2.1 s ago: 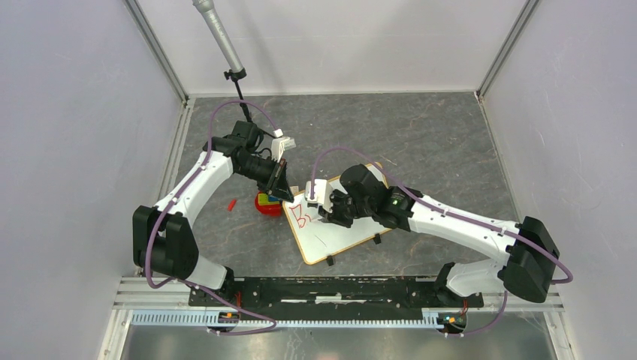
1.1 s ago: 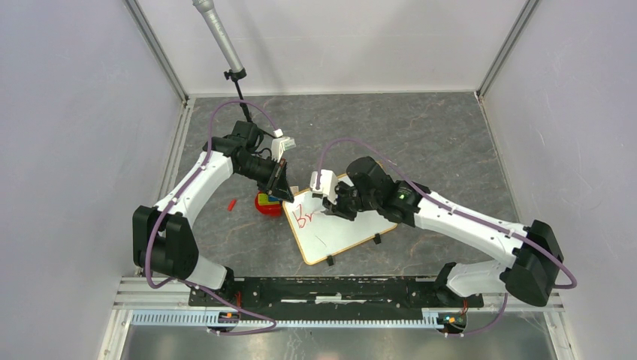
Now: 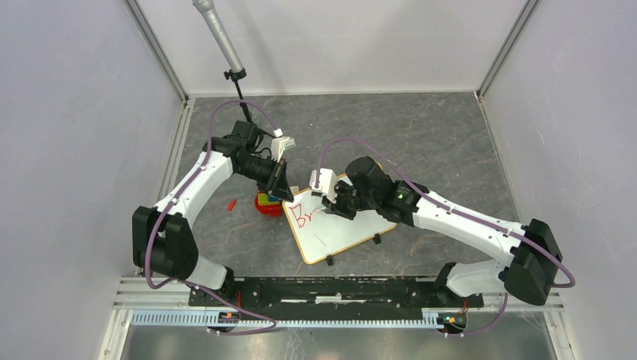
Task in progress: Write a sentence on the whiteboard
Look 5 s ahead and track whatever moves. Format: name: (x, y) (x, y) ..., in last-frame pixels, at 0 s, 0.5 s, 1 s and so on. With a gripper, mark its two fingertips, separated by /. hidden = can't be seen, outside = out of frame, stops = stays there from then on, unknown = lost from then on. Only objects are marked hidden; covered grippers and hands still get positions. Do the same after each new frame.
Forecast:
white marker with red tip: (329, 208) (331, 209) (332, 211) (334, 208) (336, 210) (336, 205) (337, 207) (340, 213) (341, 211) (343, 209) (345, 207)
robot's right gripper: (326, 208)/(327, 206) (327, 212)/(327, 210) (330, 210)/(330, 208) (330, 207)/(330, 205) (333, 210)/(333, 208) (332, 204)/(332, 202) (333, 205)/(333, 203) (337, 213)/(338, 211) (338, 200)/(338, 198) (341, 207)/(342, 205) (342, 207)/(343, 205)

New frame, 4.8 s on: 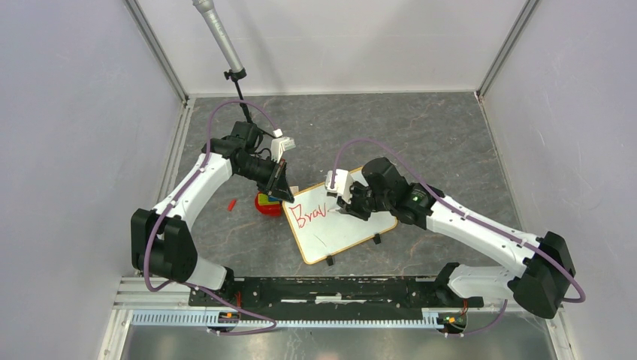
white marker with red tip: (343, 208) (348, 205) (347, 203) (344, 203) (345, 210) (348, 210) (351, 206) (352, 204) (352, 206) (355, 205) (362, 196)
robot's right gripper: (341, 208)/(341, 206) (345, 205)/(346, 203) (344, 203)/(345, 201) (340, 203)/(341, 201) (342, 209)/(342, 207) (345, 210)/(345, 208) (345, 206)/(345, 204) (348, 203)/(348, 201) (350, 205)/(351, 203) (349, 207)/(350, 205) (358, 196)/(359, 194)

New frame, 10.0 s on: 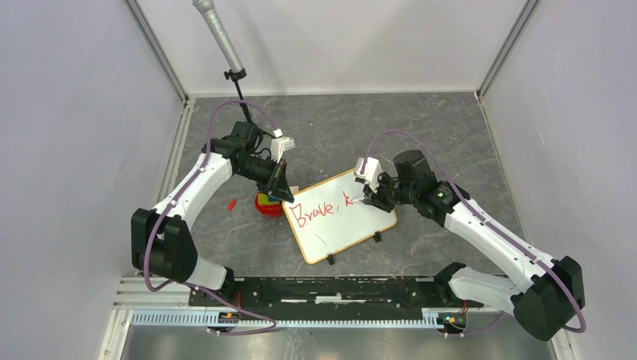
white marker with red tip: (367, 200) (371, 197) (371, 193) (369, 197) (373, 199) (374, 196) (376, 193) stops
robot's right gripper: (364, 199)/(365, 197) (370, 195)/(371, 194) (368, 192)/(369, 190) (366, 197)/(366, 195) (372, 199)/(372, 197) (374, 193)/(374, 191) (375, 192)/(375, 190) (379, 189)/(380, 187) (374, 186)/(374, 184) (374, 193)/(375, 191) (381, 190)/(382, 188)

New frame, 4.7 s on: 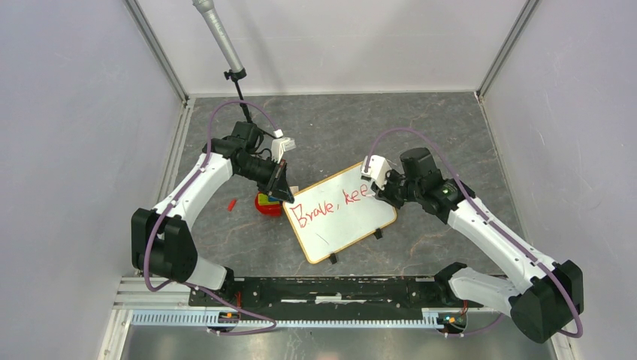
white marker with red tip: (377, 195) (380, 188) (381, 184) (381, 182) (383, 179) (385, 187) (387, 186) stops
robot's right gripper: (377, 194)/(378, 193) (381, 183)/(382, 181) (379, 183)/(380, 181) (382, 181)/(382, 179) (383, 178)/(384, 176) (385, 186)/(386, 184) (379, 197)/(380, 195) (387, 182)/(388, 180) stops

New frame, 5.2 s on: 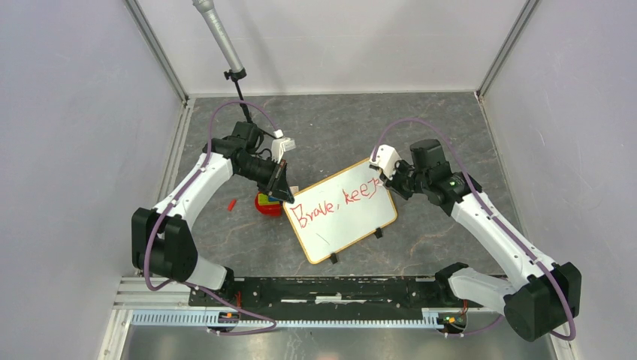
white marker with red tip: (389, 184) (384, 188) (366, 203) (349, 221) (340, 232) (338, 243) (336, 239) (334, 237) stops
robot's right gripper: (386, 185)/(387, 183) (383, 184)/(384, 183) (359, 209)/(359, 207) (345, 224)/(345, 222) (337, 230)/(337, 228) (332, 243)/(331, 240) (336, 233)/(336, 231) stops

